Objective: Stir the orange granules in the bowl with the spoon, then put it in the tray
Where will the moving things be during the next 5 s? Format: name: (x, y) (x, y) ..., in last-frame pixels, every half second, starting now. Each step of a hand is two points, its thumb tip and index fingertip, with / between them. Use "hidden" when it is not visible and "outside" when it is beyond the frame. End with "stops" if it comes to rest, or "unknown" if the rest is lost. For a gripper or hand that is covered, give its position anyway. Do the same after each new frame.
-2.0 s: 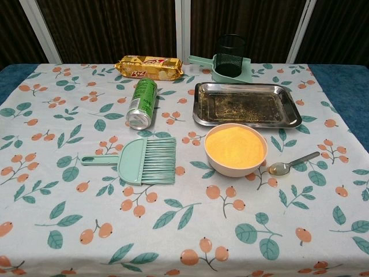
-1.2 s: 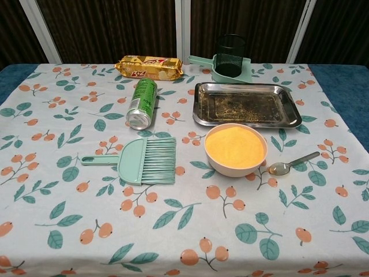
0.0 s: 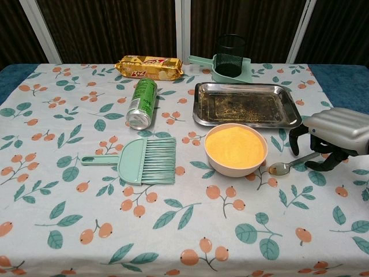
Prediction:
translucent grey spoon: (292, 164) (292, 164) (293, 158) (285, 113) (251, 128) (241, 141) (241, 143) (241, 142) (240, 140) (251, 118) (246, 125)
right robot hand: (306, 164)/(296, 155) (303, 166)/(298, 159) (303, 158)/(299, 152) (291, 112)/(287, 109) (263, 121)/(256, 116) (255, 135)/(244, 127) (257, 138)/(245, 129) (254, 139)/(246, 133) (253, 133)/(248, 129) (259, 102)/(253, 101) (253, 113)/(246, 111)

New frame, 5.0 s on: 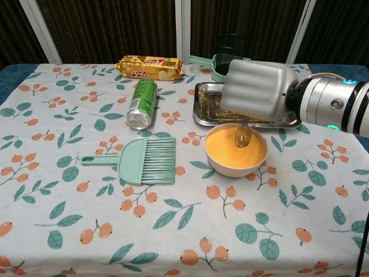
translucent grey spoon: (246, 125) (240, 138) (246, 135) (253, 122) (238, 140) (246, 134) (247, 123) (244, 117) (234, 121) (244, 119) (233, 122)
right robot hand: (253, 113)/(246, 111) (247, 127)/(240, 125) (253, 124)/(246, 122) (259, 110)/(252, 108) (244, 128)/(236, 126) (254, 123)/(248, 121) (260, 113)/(255, 110) (252, 106)/(245, 104) (241, 111)/(233, 109) (248, 110)/(240, 109) (239, 113)/(231, 110)

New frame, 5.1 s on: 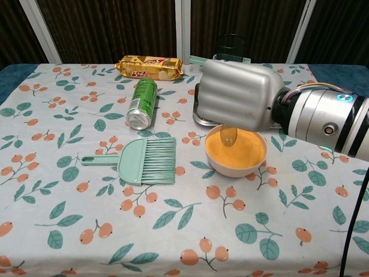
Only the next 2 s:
translucent grey spoon: (231, 123) (242, 115) (248, 93) (244, 93) (244, 105)
right robot hand: (237, 113)/(229, 111) (247, 105)/(240, 103) (258, 83)/(251, 80) (263, 89)/(258, 85) (262, 101)/(248, 76)

